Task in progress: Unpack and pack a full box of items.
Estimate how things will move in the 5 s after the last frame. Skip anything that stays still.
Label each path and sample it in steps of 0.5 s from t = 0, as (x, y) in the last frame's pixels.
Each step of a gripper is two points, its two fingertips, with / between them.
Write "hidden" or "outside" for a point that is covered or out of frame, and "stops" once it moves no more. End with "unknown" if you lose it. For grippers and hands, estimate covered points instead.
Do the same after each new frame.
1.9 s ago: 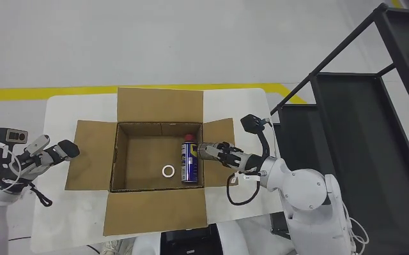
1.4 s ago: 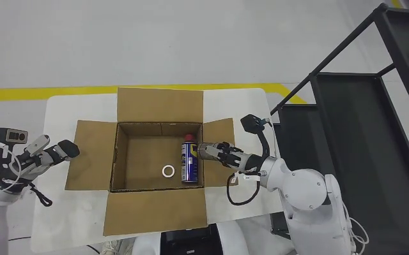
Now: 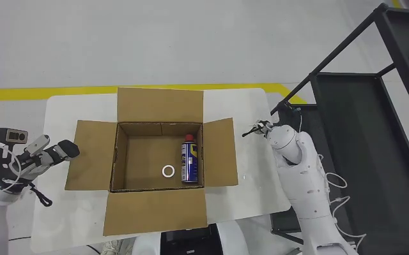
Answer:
robot's right gripper: (258, 122)/(267, 130) (253, 127)/(261, 135) (254, 129)/(263, 137) (252, 119)/(270, 139) (261, 97)/(281, 121) (208, 135)/(240, 138) (176, 144)/(213, 144) (166, 149)/(202, 148) (164, 148)/(201, 148) (163, 148)/(198, 151) (164, 149)/(198, 154)

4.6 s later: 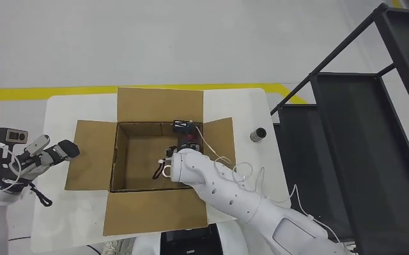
blue spray can with red cap: (190, 159) (190, 159) (189, 159) (176, 160) (168, 157) (165, 152) (178, 139) (192, 127) (215, 124) (238, 120) (263, 122)
robot's right gripper: (164, 149)/(199, 151) (164, 150)/(198, 155) (164, 153)/(196, 156) (170, 154)/(185, 156) (157, 155)/(173, 154) (154, 147)/(171, 145) (156, 133)/(172, 132) (200, 117)/(210, 115) (245, 116)/(253, 116) (246, 117)/(253, 116) (264, 117)/(273, 115)

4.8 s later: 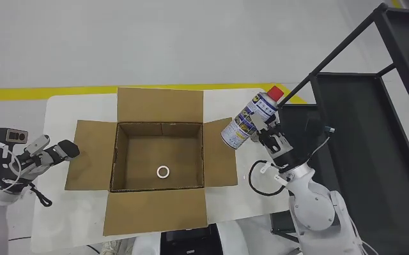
blue spray can with red cap: (251, 118) (280, 127) (287, 134) (288, 139) (285, 144) (280, 147) (274, 148) (272, 149) stops
robot's right gripper: (252, 114)/(260, 114) (279, 128)/(289, 124) (290, 134)/(303, 135) (284, 140)/(298, 141) (283, 141)/(298, 142) (271, 145)/(286, 147) (268, 146)/(283, 148) (261, 147)/(287, 150) (257, 152)/(291, 154) (262, 163)/(299, 162) (258, 161)/(296, 148)

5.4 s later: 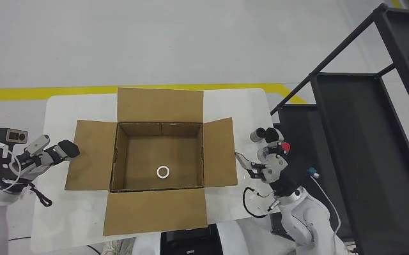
robot's right gripper: (233, 157)/(270, 128) (192, 173)/(221, 134) (181, 176)/(209, 138) (181, 176)/(209, 138) (172, 178)/(201, 138) (139, 186)/(169, 151) (136, 185)/(166, 151) (143, 174)/(176, 152) (150, 163)/(183, 152) (153, 173)/(186, 161) (153, 173)/(186, 161)

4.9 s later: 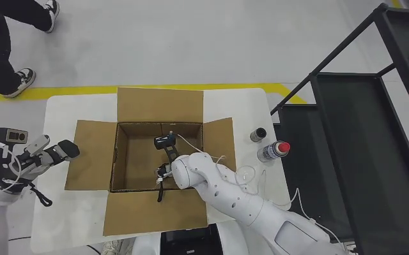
robot's right gripper: (153, 173)/(186, 161) (153, 173)/(186, 161) (153, 173)/(186, 161) (154, 172)/(187, 163) (155, 168)/(190, 161) (158, 164)/(192, 159) (160, 161)/(193, 156) (161, 163)/(195, 158) stops

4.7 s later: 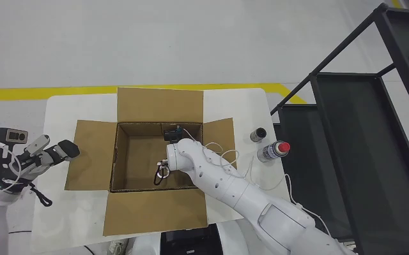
white tape roll: (163, 171) (163, 171) (163, 171) (163, 171) (163, 171) hidden hidden (167, 160) (169, 159) (171, 159) (187, 164)
robot's right gripper: (161, 164)/(195, 159) (161, 164)/(195, 159) (161, 164)/(194, 159) (159, 169)/(192, 160) (163, 172)/(191, 163) (171, 169)/(173, 168) (170, 163)/(170, 163) (173, 156)/(174, 155) (174, 156)/(175, 156) (174, 156)/(175, 156) (187, 161)/(187, 161)

